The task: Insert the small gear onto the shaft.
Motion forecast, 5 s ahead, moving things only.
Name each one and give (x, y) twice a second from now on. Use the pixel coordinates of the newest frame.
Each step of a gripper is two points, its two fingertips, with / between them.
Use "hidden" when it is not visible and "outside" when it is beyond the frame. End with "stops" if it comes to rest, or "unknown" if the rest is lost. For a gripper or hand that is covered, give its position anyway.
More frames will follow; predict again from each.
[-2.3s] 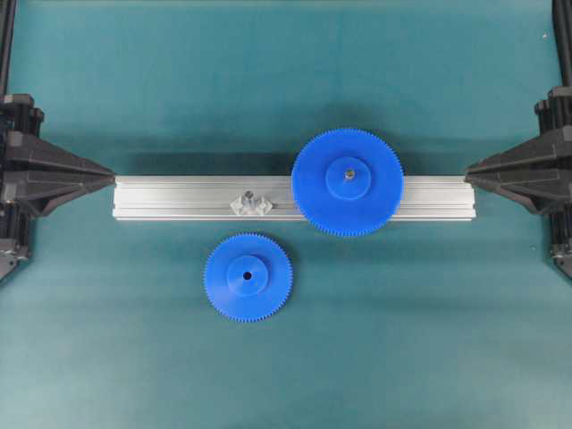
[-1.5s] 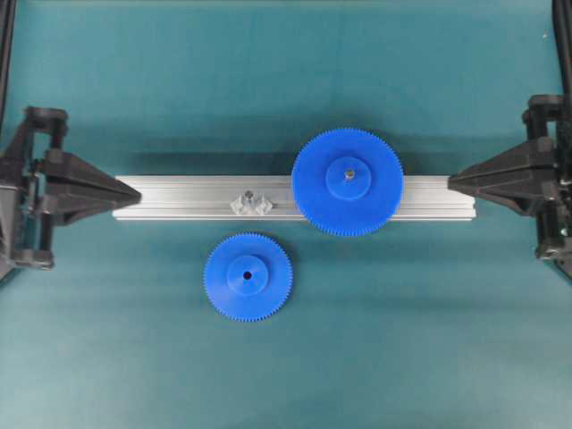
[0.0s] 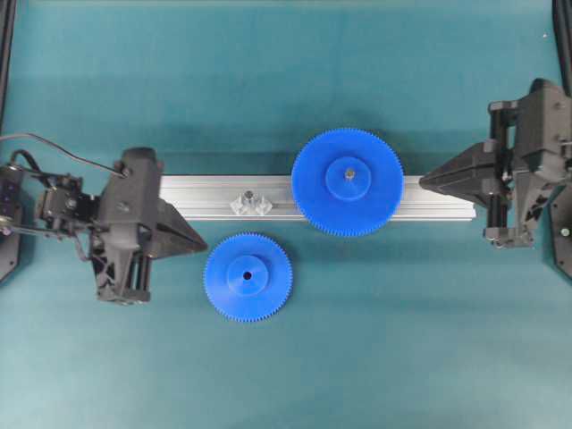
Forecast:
robot's left gripper: (207, 246)/(206, 250) (225, 258)/(224, 262) (238, 266)/(237, 270) (242, 268)/(241, 272) (254, 271)/(253, 274) (258, 272)/(258, 276) (253, 271)/(252, 275) (256, 272)/(255, 277) (259, 246)/(255, 305) stops

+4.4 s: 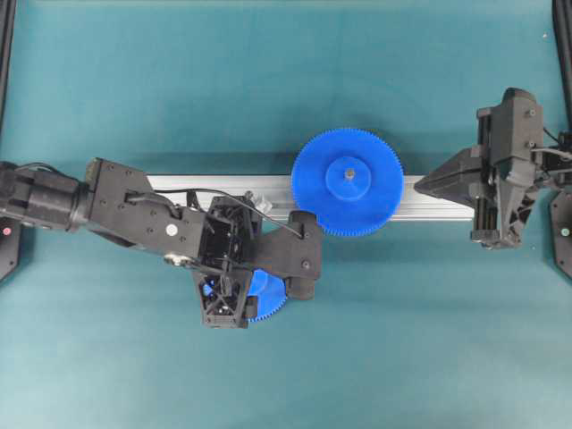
small blue gear: (248, 277) (248, 277) (248, 277) (248, 277) (248, 277) (247, 277) (246, 276) (246, 273) (246, 259) (249, 242) (251, 221)
robot's left gripper: (260, 246)/(256, 305) (262, 249)/(258, 306) (260, 250)/(256, 306) (258, 251)/(254, 307) (258, 251)/(254, 306) (258, 257)/(254, 300) (258, 256)/(255, 299) (254, 248)/(250, 294) (255, 227)/(250, 275) (257, 208)/(253, 256) (260, 192)/(255, 240)

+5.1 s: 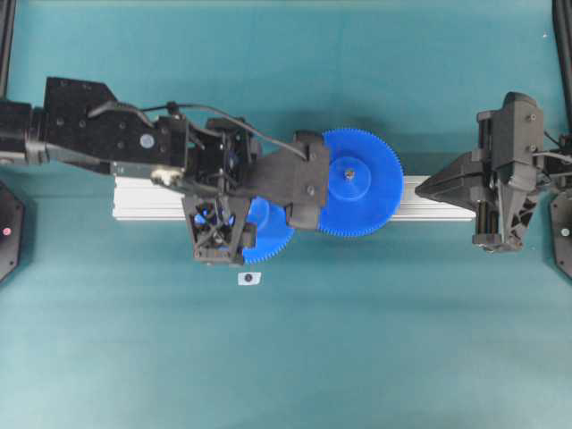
small blue gear: (251, 216) (253, 200) (252, 193) (251, 196) stops
robot's left gripper: (259, 187)/(254, 235) (262, 171)/(258, 219) (263, 165)/(258, 213) (261, 168)/(257, 215) (260, 173)/(255, 218) (260, 173)/(256, 217) (256, 168)/(253, 213) (254, 165)/(252, 209) (251, 166)/(248, 210) (248, 168)/(246, 212) (241, 159)/(239, 211)

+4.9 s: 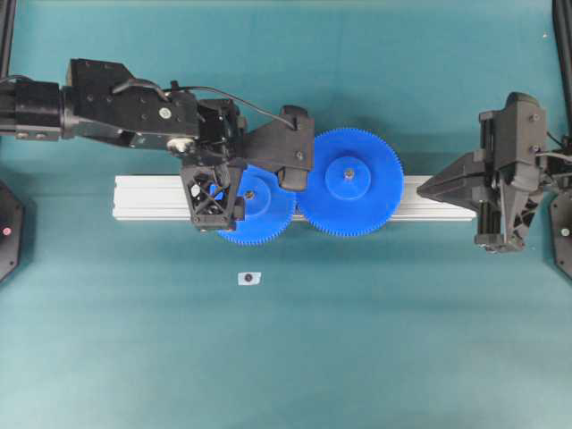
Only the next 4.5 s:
robot's left gripper: (241, 159)/(239, 211) (244, 157)/(243, 210) (254, 142)/(254, 197) (254, 144)/(253, 199) (257, 152)/(255, 210) stops

